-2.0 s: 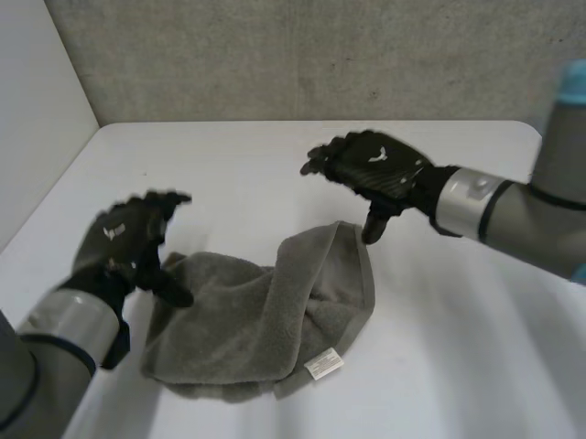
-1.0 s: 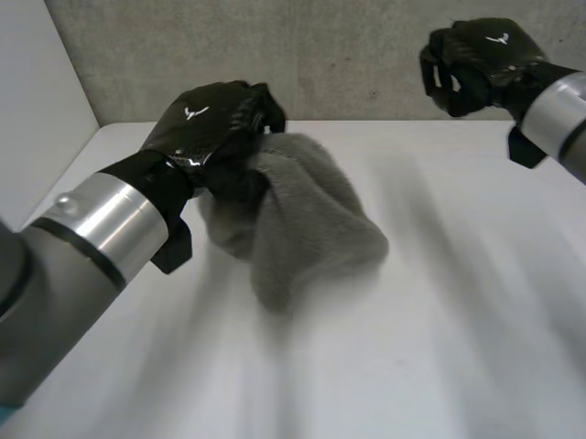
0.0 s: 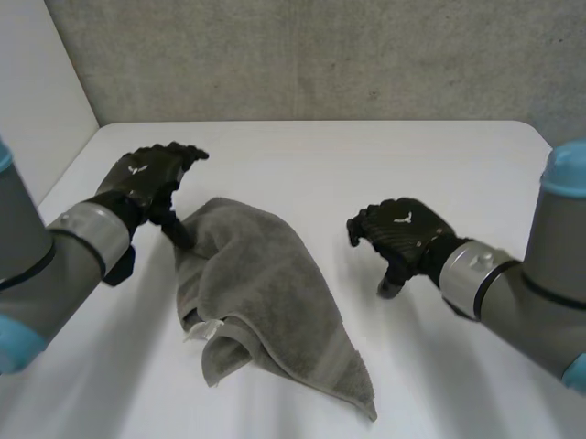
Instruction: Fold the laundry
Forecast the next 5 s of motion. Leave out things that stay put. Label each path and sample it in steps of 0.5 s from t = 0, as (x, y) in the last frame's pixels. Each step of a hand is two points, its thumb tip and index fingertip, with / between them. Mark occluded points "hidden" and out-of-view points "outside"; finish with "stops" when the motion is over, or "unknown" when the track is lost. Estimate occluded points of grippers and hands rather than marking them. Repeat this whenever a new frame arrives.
gray towel: (266, 302) (265, 300) (266, 304) (257, 297) (254, 294) (258, 291) (272, 282) (287, 273) (295, 270) (300, 272) (306, 274)
left robot hand: (188, 244)/(206, 156) (194, 330)/(240, 259) (223, 265)/(240, 238) (224, 225)/(239, 203) (220, 214)/(235, 194) (218, 224)/(233, 203) (235, 234)/(248, 214) (252, 245)/(262, 225) (264, 246)/(275, 228) (261, 242)/(273, 224) (255, 247)/(269, 221)
right robot hand: (385, 294)/(353, 242) (343, 370)/(292, 289) (342, 364)/(297, 277) (305, 348)/(276, 256) (271, 348)/(249, 283) (257, 349)/(235, 320) (313, 319)/(288, 267) (369, 288)/(341, 214) (356, 293)/(334, 210) (367, 272)/(353, 217) (418, 230)/(408, 210)

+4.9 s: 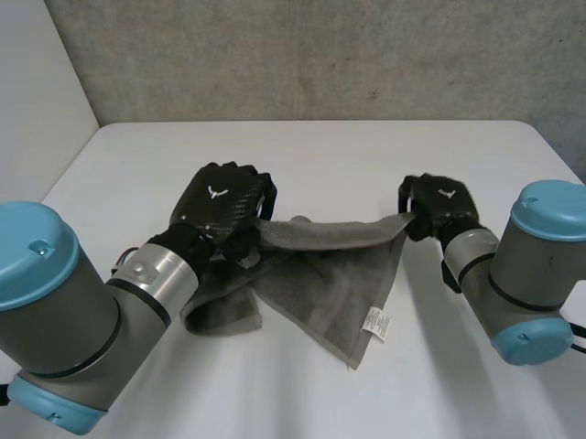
gray towel: (305, 274) (311, 270) (323, 267) (351, 268) (360, 269) (360, 263) (357, 245) (323, 289) (328, 271) (332, 252) (334, 248)
left robot hand: (253, 239)/(264, 220) (265, 280)/(292, 223) (273, 314)/(312, 230) (244, 314)/(278, 248) (205, 308)/(226, 260) (201, 274)/(216, 246) (144, 189)/(158, 172) (144, 238)/(158, 220) (157, 266)/(179, 229) (169, 294)/(200, 239) (177, 286)/(207, 234)
right robot hand: (412, 230)/(403, 210) (444, 229)/(431, 209) (481, 230)/(464, 209) (519, 232)/(500, 212) (527, 231)/(507, 211) (535, 212)/(518, 193) (569, 146)/(552, 129) (506, 215)/(479, 198) (493, 227)/(470, 207) (480, 239)/(461, 215) (476, 245)/(457, 220)

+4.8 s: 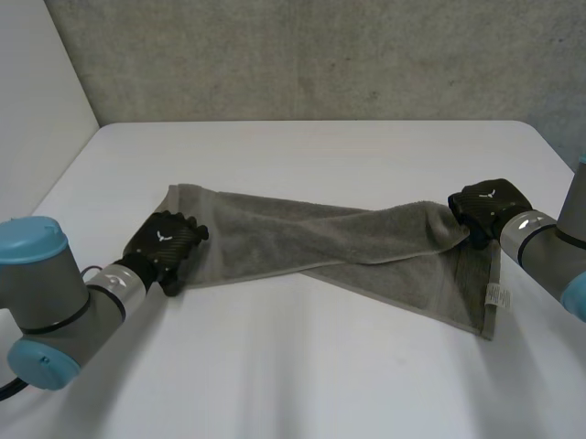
gray towel: (333, 249) (335, 247) (337, 245) (334, 220) (332, 194) (322, 168) (298, 155) (319, 217) (325, 274) (318, 250) (311, 226)
left robot hand: (173, 292)/(204, 234) (184, 278)/(211, 234) (187, 262)/(200, 246) (166, 205)/(177, 189) (145, 147)/(155, 132) (132, 111)/(141, 97) (143, 157)/(152, 140) (124, 176)/(135, 156) (125, 200)/(137, 183) (119, 215)/(130, 198) (113, 230)/(124, 213)
right robot hand: (476, 243)/(458, 218) (476, 248)/(457, 223) (476, 248)/(457, 223) (481, 178)/(463, 157) (486, 109)/(469, 90) (481, 77)/(464, 59) (452, 173)/(429, 150) (494, 173)/(468, 150) (536, 190)/(504, 167) (515, 213)/(485, 188) (493, 235)/(465, 209)

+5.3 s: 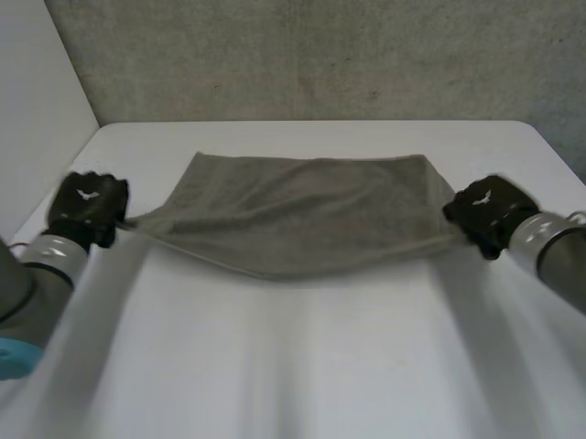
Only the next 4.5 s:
gray towel: (307, 212) (314, 220) (322, 227) (325, 232) (325, 235) (326, 235) (384, 239) (361, 240) (348, 245) (347, 248)
left robot hand: (110, 239)/(120, 222) (122, 226)/(133, 209) (135, 214)/(145, 196) (144, 230)/(157, 189) (151, 265)/(168, 185) (151, 265)/(168, 185) (152, 266)/(168, 185) (153, 268)/(170, 186) (156, 268)/(172, 186) (215, 239)/(237, 151)
right robot hand: (481, 249)/(453, 222) (482, 224)/(459, 200) (483, 200)/(465, 178) (493, 220)/(475, 190) (508, 271)/(488, 225) (500, 267)/(483, 231) (567, 246)/(555, 214) (386, 215)/(361, 185) (279, 260)/(255, 231) (370, 249)/(342, 183)

